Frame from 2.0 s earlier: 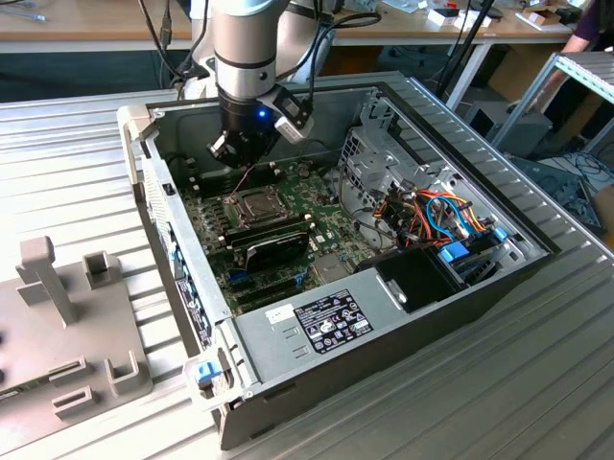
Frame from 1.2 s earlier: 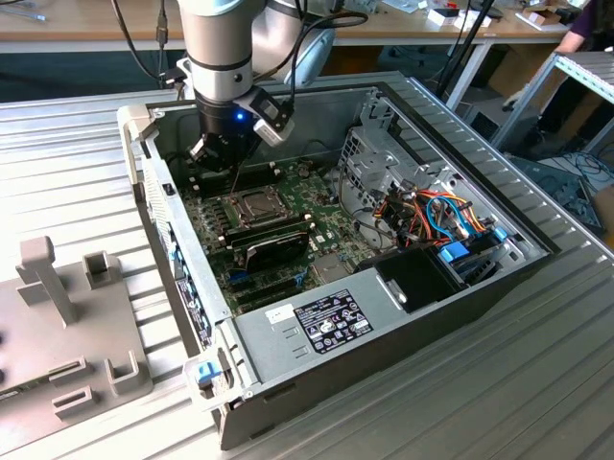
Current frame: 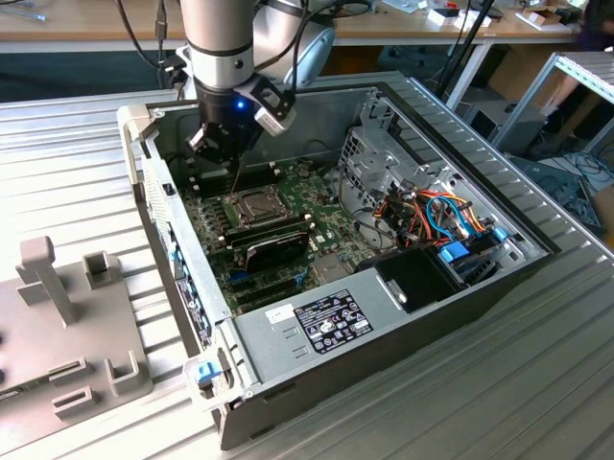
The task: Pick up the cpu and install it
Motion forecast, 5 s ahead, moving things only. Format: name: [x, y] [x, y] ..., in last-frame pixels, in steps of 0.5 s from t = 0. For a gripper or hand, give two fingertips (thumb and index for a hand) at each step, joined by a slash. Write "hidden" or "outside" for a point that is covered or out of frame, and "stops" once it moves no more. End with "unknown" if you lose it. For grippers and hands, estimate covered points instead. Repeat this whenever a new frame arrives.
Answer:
metal CPU socket lever: [236, 178] [240, 180] [244, 181] [245, 181] [245, 181] [245, 182] [245, 183] [245, 184] stops
gloved hand on the right: outside outside [582, 101]/[578, 105] [588, 108]/[587, 115] [596, 118]/[600, 126] outside outside outside outside outside outside
gripper: [234, 168]/[234, 168] [235, 163]/[234, 163] [235, 161]/[235, 161] [239, 164]/[239, 164] [249, 167]/[248, 167] [253, 168]/[252, 168] [253, 170]/[253, 170] [252, 170]/[252, 170] [254, 171]/[253, 171] [257, 172]/[256, 172] [258, 174]/[258, 174]

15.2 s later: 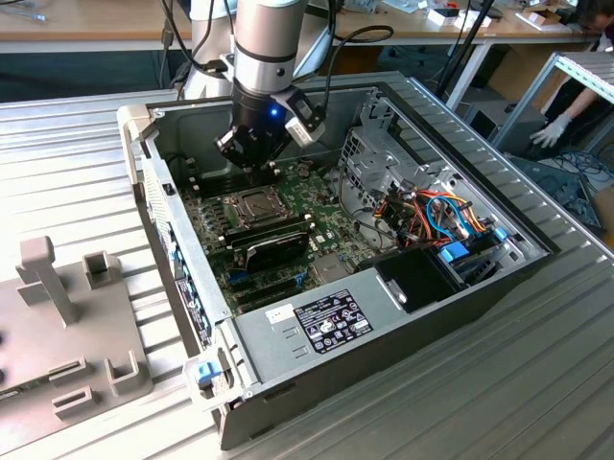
gloved hand on the right: [531, 136]/[534, 143] [554, 123]/[556, 130] outside outside outside outside outside outside outside outside outside
gripper: [254, 176]/[253, 176] [255, 180]/[255, 180] [258, 185]/[258, 185] [259, 185]/[259, 185] [260, 185]/[260, 185] [261, 187]/[261, 187] [263, 189]/[263, 189] stops

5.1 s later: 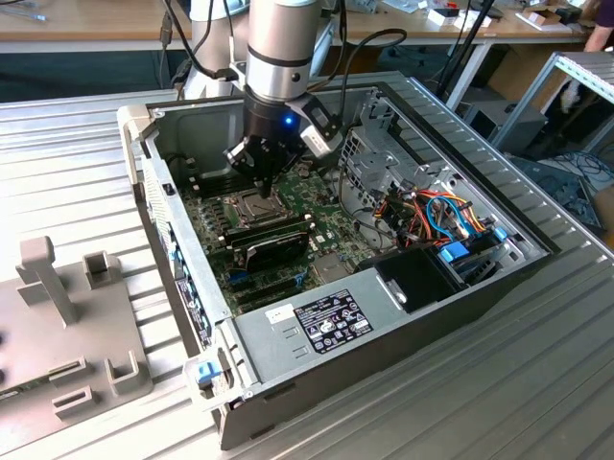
grey computer tower: [505, 125] [506, 125] [508, 126] [510, 127] [511, 127] [511, 127] [511, 127] [511, 127] [514, 128] [519, 131] [522, 132]
gloved hand on the left: [570, 105]/[562, 109] [554, 103]/[546, 105] [538, 101]/[530, 102] [521, 99]/[514, 98] [508, 98]/[500, 97] [504, 103]/[496, 103] [498, 104]/[490, 104] [509, 104]/[503, 104] [521, 106]/[515, 107] [534, 113]/[526, 114] [538, 115]/[529, 115]
gripper: [265, 191]/[265, 191] [267, 195]/[267, 195] [269, 198]/[269, 198] [271, 201]/[270, 201] [271, 201]/[270, 201] [269, 202]/[268, 202] [266, 203]/[266, 203] [262, 204]/[262, 204] [260, 205]/[259, 206] stops

